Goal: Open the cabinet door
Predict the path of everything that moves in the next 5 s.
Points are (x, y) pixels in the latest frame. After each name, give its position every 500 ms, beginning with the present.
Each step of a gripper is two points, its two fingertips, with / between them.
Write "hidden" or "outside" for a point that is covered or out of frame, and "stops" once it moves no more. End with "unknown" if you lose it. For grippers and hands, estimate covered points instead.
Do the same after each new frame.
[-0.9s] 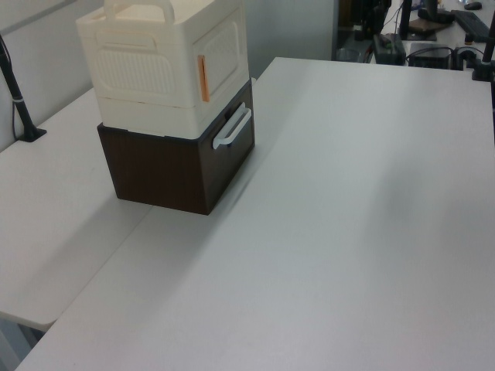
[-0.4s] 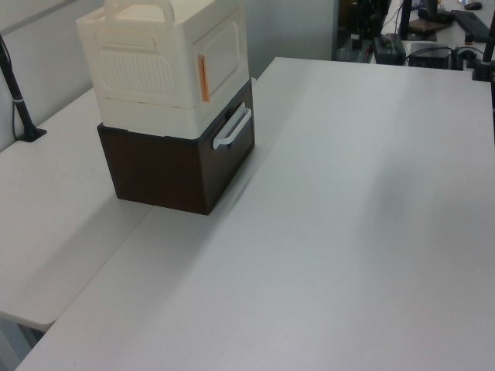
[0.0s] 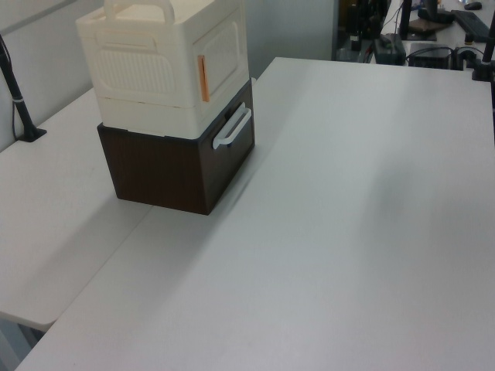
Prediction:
gripper: (375, 40)/(358, 51) (374, 40)/(356, 52) (334, 47)/(317, 58) (292, 50)/(278, 61) (252, 60)/(238, 71) (231, 51)/(214, 64) (222, 65)/(206, 80) (216, 72)/(204, 86) (209, 80)/(200, 90) (208, 81)/(200, 90) (206, 83)/(202, 87)

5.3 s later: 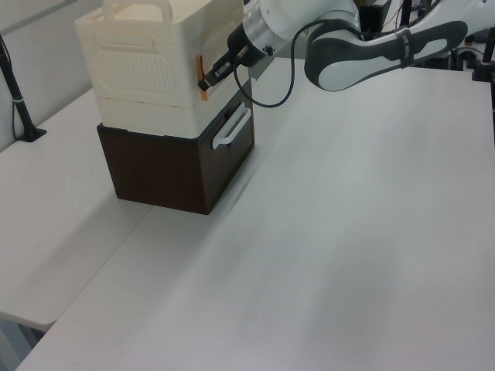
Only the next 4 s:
cream cabinet door with orange handle: (217, 59) (221, 60) (231, 60) (253, 59) (272, 54) (281, 51) stops
gripper: (205, 84)/(202, 86) (210, 84)/(207, 87) (227, 86)/(224, 88) (287, 74)/(276, 84) (345, 55)/(335, 71) (390, 22)/(379, 35) (396, 19)/(384, 32) stops

